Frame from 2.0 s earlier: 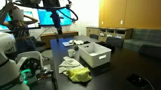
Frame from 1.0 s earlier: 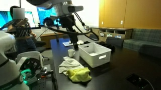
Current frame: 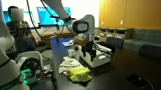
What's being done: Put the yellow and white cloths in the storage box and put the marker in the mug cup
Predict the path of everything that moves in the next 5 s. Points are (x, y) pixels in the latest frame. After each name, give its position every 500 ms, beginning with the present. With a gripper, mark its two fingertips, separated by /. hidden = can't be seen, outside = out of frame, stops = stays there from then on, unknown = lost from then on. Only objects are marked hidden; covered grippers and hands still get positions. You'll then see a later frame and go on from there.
yellow cloth: (79, 75) (79, 75) (79, 75) (79, 75) (79, 75) (80, 75) (81, 75) (83, 75) (89, 73) (93, 59) (91, 48)
gripper: (92, 61)/(85, 57) (88, 67)/(82, 62) (88, 72)/(82, 66) (89, 76)/(84, 69) (91, 78)/(85, 72) (90, 78)/(87, 74) (90, 77)/(89, 76) (92, 74)/(92, 73) (96, 67)/(95, 67) (96, 53)/(95, 53) (94, 40)/(94, 40)

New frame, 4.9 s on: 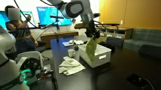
yellow cloth: (92, 47) (86, 50) (80, 54) (79, 53) (81, 48) (84, 46) (85, 47) (89, 55) (91, 59) (89, 53) (91, 51)
green marker: hidden hidden hidden hidden hidden hidden hidden hidden hidden (95, 77) (96, 84)
gripper: (95, 41)/(94, 41) (89, 44)/(88, 44) (82, 48)/(81, 48) (80, 46)/(80, 46) (83, 39)/(82, 39) (85, 35)/(84, 36) (87, 38)/(86, 38) (93, 44)/(92, 45) (96, 46)/(94, 47) (94, 39)/(92, 39) (95, 39)/(94, 39)

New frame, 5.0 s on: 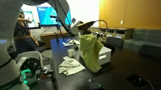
yellow cloth: (91, 51) (91, 47) (91, 41) (92, 40) (92, 40) (93, 40) (94, 51) (94, 55) (94, 55) (94, 55) hidden
gripper: (95, 39)/(94, 39) (95, 35)/(94, 36) (94, 31)/(93, 32) (95, 32)/(94, 32) (94, 33)/(94, 33) (95, 33)/(94, 33) (97, 32)/(95, 32) (103, 35)/(98, 34) (110, 51)/(104, 47) (108, 69)/(103, 62) (103, 77)/(99, 69)

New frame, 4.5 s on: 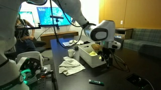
gripper: (108, 68)/(103, 62) (103, 77)/(99, 69) (101, 82)/(98, 73) (98, 87)/(96, 77) (97, 87)/(95, 77) (98, 86)/(96, 77) (98, 88)/(98, 79) (99, 88)/(99, 79) (100, 89)/(100, 81) (100, 88)/(100, 82) (100, 87)/(99, 83)

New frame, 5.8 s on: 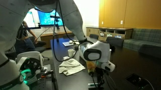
green marker: (96, 85) (95, 81) (94, 73) (88, 63) (83, 57) (80, 52) (78, 50) (75, 49) (73, 48) (71, 47) (70, 46)
gripper: (99, 86)/(98, 84) (99, 83)/(97, 81) (99, 73)/(97, 72) (92, 62)/(90, 61) (85, 56)/(84, 55) (82, 51)/(81, 51) (81, 48)/(80, 48) (77, 47)/(76, 47) (74, 47)/(73, 47) (73, 46)/(72, 46) (72, 45)/(71, 45)

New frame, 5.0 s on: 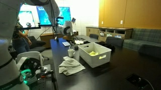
green marker: (70, 46) (70, 46) (70, 47) (69, 47) (70, 46) (71, 47) (71, 47) (72, 48) (71, 50) (71, 52) (71, 52)
gripper: (72, 45)/(71, 45) (72, 45)/(71, 44) (72, 45)/(70, 44) (71, 45)/(70, 45) (71, 44)/(70, 44) (72, 45)/(71, 45) (73, 45)/(72, 45) (73, 46)/(72, 46) (72, 47)/(71, 47) (74, 46)/(69, 45) (78, 44)/(73, 43)

